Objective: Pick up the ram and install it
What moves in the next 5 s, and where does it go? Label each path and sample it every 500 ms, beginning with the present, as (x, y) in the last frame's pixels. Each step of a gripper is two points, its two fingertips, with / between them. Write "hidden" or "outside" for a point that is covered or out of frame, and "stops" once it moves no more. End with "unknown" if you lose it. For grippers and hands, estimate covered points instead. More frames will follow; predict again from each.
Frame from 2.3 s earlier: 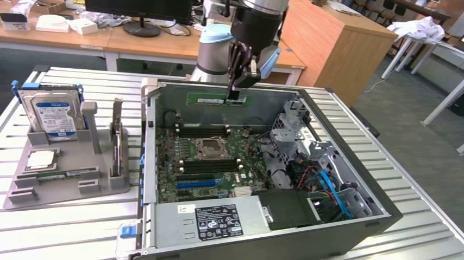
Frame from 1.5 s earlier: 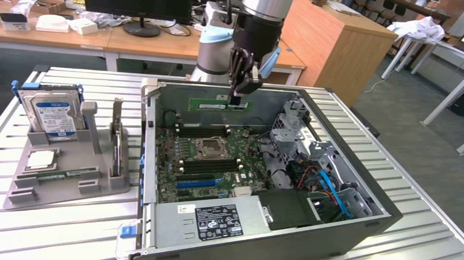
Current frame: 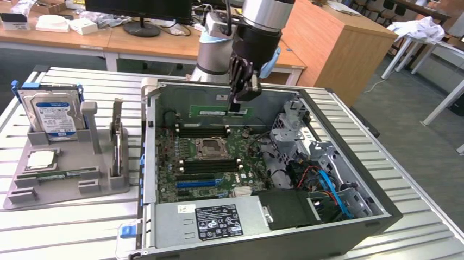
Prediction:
green RAM stick: (220, 112) (219, 115) (219, 118) (218, 122) (218, 127) (218, 131) (218, 134) (218, 138) (217, 141) (217, 145) (216, 148)
gripper: (232, 109)/(232, 110) (231, 112)/(232, 113) (230, 116)/(231, 116) (230, 119)/(230, 120) (229, 124)/(229, 125) (229, 128)/(229, 129) (228, 132)/(228, 132) (228, 135)/(228, 136) (227, 139)/(228, 139) (227, 142)/(227, 142) (226, 145)/(227, 145)

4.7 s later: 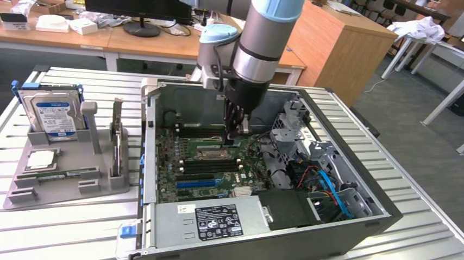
green RAM stick: (217, 146) (216, 149) (216, 151) (216, 152) (217, 153) (217, 155) stops
gripper: (227, 143)/(227, 143) (226, 146)/(227, 146) (226, 149)/(226, 149) (226, 149)/(226, 150) (229, 151)/(229, 152) (228, 153)/(228, 153) stops

